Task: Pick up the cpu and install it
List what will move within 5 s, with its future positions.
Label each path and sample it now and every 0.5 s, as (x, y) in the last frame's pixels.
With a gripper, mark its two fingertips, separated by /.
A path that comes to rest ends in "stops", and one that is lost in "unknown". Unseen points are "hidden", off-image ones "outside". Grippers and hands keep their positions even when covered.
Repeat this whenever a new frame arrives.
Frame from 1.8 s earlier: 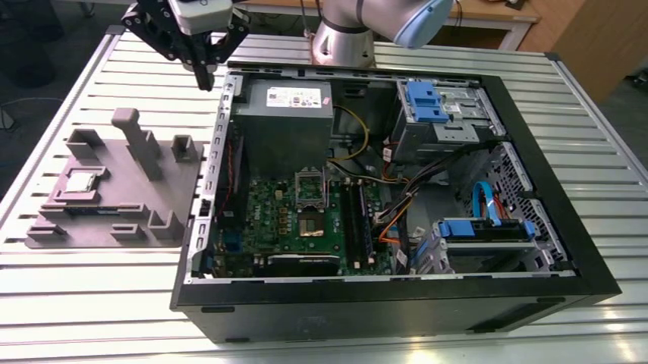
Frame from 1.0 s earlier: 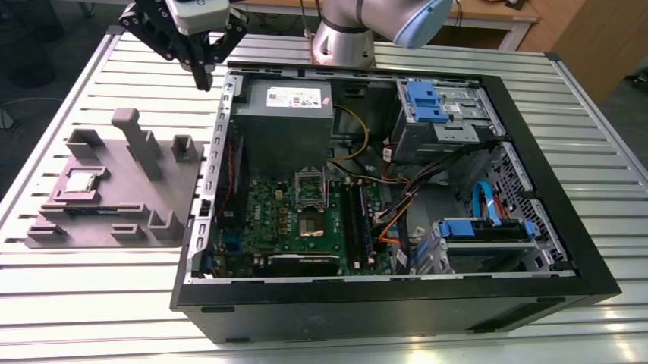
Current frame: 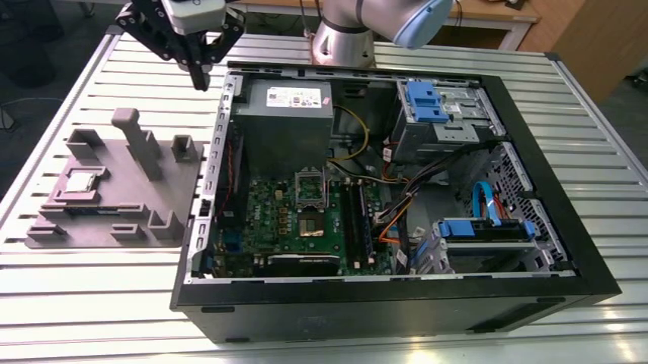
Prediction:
gripper: (206, 92)/(206, 92) (205, 92)/(205, 92) (204, 92)/(204, 92) (203, 92)/(203, 92) (202, 92)/(201, 92) (200, 92)/(200, 92) (198, 92)/(198, 92) stops

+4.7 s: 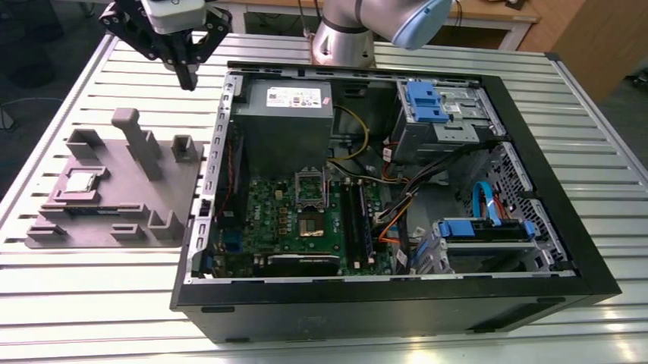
gripper: (194, 93)/(193, 93) (193, 93)/(193, 93) (192, 93)/(191, 93) (190, 93)/(190, 93) (190, 93)/(189, 93) (189, 93)/(189, 93) (188, 93)/(188, 93) (186, 93)/(186, 93) (184, 93)/(184, 93) stops

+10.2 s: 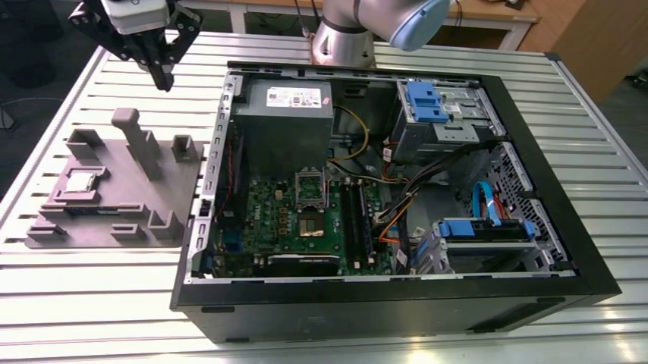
gripper: (170, 93)/(170, 93) (169, 94)/(169, 93) (167, 94)/(167, 94) (166, 94)/(166, 94) (166, 94)/(165, 94) (165, 94)/(165, 94) (164, 94)/(164, 94) (163, 94)/(163, 94) (163, 94)/(163, 94) (161, 94)/(161, 94) (156, 94)/(155, 94)

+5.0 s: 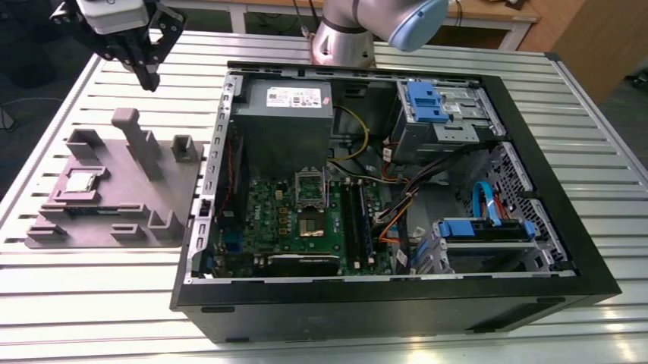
gripper: (156, 94)/(155, 94) (148, 94)/(148, 94) (144, 94)/(143, 94) (140, 94)/(140, 94) (137, 94)/(137, 94) (135, 94)/(135, 94) (133, 94)/(132, 94) (131, 94)/(130, 94) stops

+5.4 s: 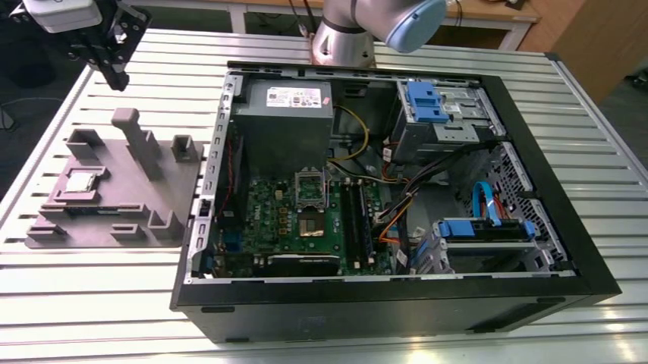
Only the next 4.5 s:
gripper: (126, 94)/(125, 94) (123, 94)/(123, 94) (120, 94)/(120, 94) (118, 95)/(118, 95) (116, 95)/(116, 95) (115, 95)/(115, 95) (115, 95)/(115, 95) (114, 95)/(114, 95) (110, 95)/(110, 95) (100, 96)/(100, 96)

